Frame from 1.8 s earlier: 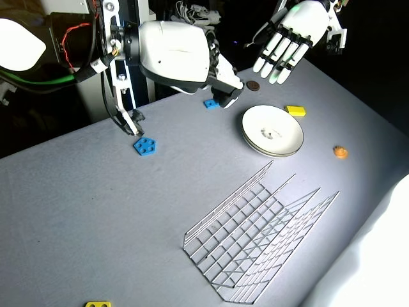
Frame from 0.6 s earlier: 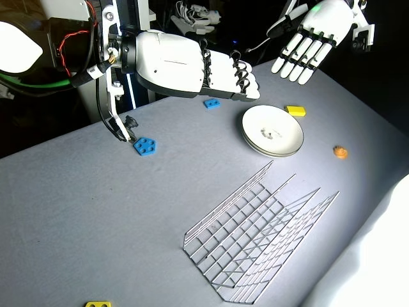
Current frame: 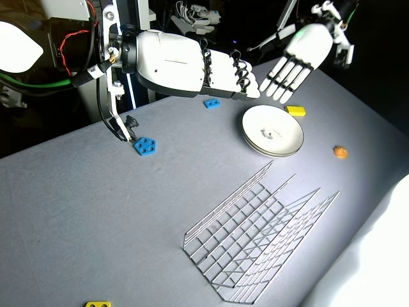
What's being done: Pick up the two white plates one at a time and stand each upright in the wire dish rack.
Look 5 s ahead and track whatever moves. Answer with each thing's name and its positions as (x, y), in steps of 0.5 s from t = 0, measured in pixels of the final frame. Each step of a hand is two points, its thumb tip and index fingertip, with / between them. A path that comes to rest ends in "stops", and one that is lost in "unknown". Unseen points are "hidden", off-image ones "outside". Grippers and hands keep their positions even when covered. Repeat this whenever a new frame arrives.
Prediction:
white plate: (273, 130) (273, 130) (273, 130) (273, 130) (273, 130) (271, 130) (265, 133) (263, 136) stops
left robot hand: (203, 79)/(253, 75) (204, 79)/(253, 74) (209, 75)/(259, 68) (218, 77)/(269, 67) (219, 88)/(268, 76) (213, 94)/(264, 82) (210, 96)/(264, 84) (199, 113)/(263, 88) (216, 123)/(274, 103) (224, 134)/(279, 115) (231, 143)/(284, 126)
right robot hand: (261, 49)/(261, 90) (262, 62)/(264, 104) (261, 71)/(267, 113) (263, 74)/(267, 116) (264, 77)/(268, 118) (261, 80)/(265, 119) (252, 84)/(252, 125) (248, 87)/(249, 127) stops

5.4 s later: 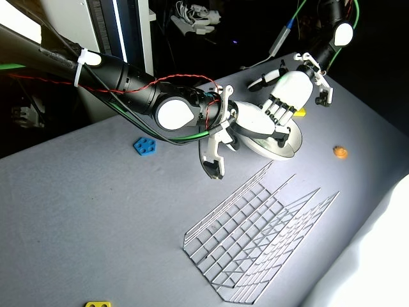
white plate: (264, 136) (263, 134) (259, 130) (257, 127) (258, 121) (262, 111) (271, 107) (283, 107) (296, 107) (300, 123) (300, 136)
left robot hand: (237, 148)/(286, 132) (240, 145)/(273, 132) (235, 137)/(261, 127) (235, 129)/(261, 122) (240, 117)/(267, 113) (247, 102)/(274, 105) (257, 98)/(284, 101) (268, 99)/(296, 101) (279, 101)/(309, 101) (282, 112)/(314, 114) (280, 120)/(314, 126)
right robot hand: (248, 88)/(250, 128) (249, 87)/(252, 126) (249, 81)/(259, 118) (263, 64)/(278, 106) (276, 50)/(298, 91) (283, 46)/(308, 87) (286, 46)/(311, 87) (286, 49)/(310, 90) (286, 52)/(309, 93) stops

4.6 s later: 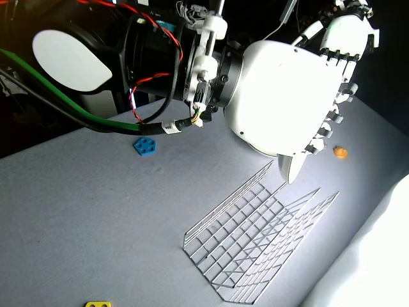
white plate: (301, 127) (300, 139) (297, 156) (286, 175) (274, 187) (270, 201) (272, 211) (273, 220) (269, 228) (261, 235) (257, 239)
left robot hand: (282, 114)/(314, 118) (280, 122)/(314, 128) (276, 136)/(312, 147) (267, 153)/(300, 166) (258, 163)/(289, 178) (259, 171)/(287, 194) (266, 181)/(290, 204) (273, 191)/(294, 215) (272, 201)/(290, 224) (264, 210)/(281, 232) (261, 216)/(275, 237)
right robot hand: (285, 53)/(308, 94) (284, 54)/(307, 95) (284, 54)/(307, 95) (284, 54)/(307, 95) (284, 54)/(307, 95) (284, 54)/(307, 95) (284, 55)/(307, 96) (284, 55)/(307, 96) (280, 55)/(300, 96) (274, 56)/(289, 97) (268, 59)/(281, 102)

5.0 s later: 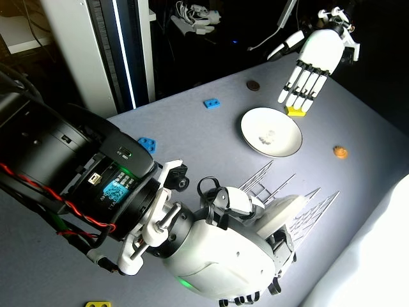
white plate: (272, 132) (272, 132) (272, 132) (272, 132) (272, 132) (272, 132) (272, 132) (272, 132) (276, 130) (282, 127) (282, 127)
left robot hand: (261, 216)/(275, 237) (259, 217)/(273, 239) (259, 217)/(273, 239) (266, 213)/(274, 241) (272, 208)/(276, 243) (276, 205)/(291, 248) (285, 191)/(321, 245) (326, 146)/(399, 201) (320, 99)/(406, 96) (256, 94)/(343, 72) (240, 120)/(315, 86)
right robot hand: (268, 59)/(281, 102) (267, 66)/(280, 108) (265, 73)/(277, 114) (265, 76)/(278, 117) (266, 79)/(280, 120) (266, 81)/(280, 122) (266, 83)/(281, 123) (266, 84)/(282, 125) stops

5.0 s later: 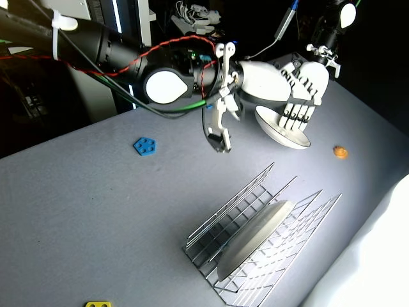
white plate: (282, 127) (282, 127) (283, 128) (283, 128) (281, 128) (280, 127) (276, 122) (270, 112) (272, 104) (279, 109) (287, 117)
left robot hand: (240, 120)/(315, 86) (245, 125)/(309, 97) (254, 133)/(311, 110) (263, 140)/(313, 123) (262, 138)/(302, 125) (261, 137)/(290, 127) (260, 128)/(287, 120) (254, 112)/(283, 107) (256, 95)/(285, 99) (263, 97)/(292, 103) (271, 103)/(301, 110)
right robot hand: (263, 86)/(281, 126) (263, 86)/(281, 126) (263, 86)/(281, 126) (263, 86)/(281, 126) (268, 86)/(288, 125) (273, 86)/(294, 125) (279, 79)/(299, 122) (284, 73)/(304, 119) (282, 73)/(304, 118) (281, 74)/(303, 117) (279, 75)/(303, 117)

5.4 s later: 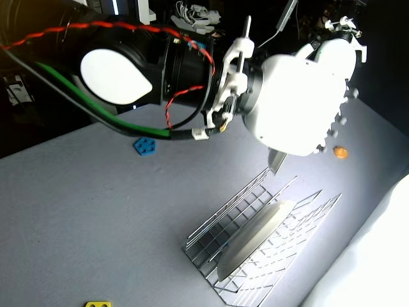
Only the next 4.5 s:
white plate: (255, 240) (255, 240) (255, 240) (255, 240) (254, 250) (258, 256) (256, 257) (256, 258) (257, 260) (255, 263)
white plate: (294, 123) (287, 152) (277, 164) (271, 178) (267, 189) (264, 193) (262, 193) stops
left robot hand: (277, 109)/(307, 116) (271, 136)/(302, 146) (261, 147)/(293, 157) (255, 158)/(286, 171) (251, 169)/(281, 184) (247, 173)/(276, 187) (245, 173)/(276, 187) (242, 171)/(280, 185) (240, 167)/(288, 181) (239, 165)/(295, 181)

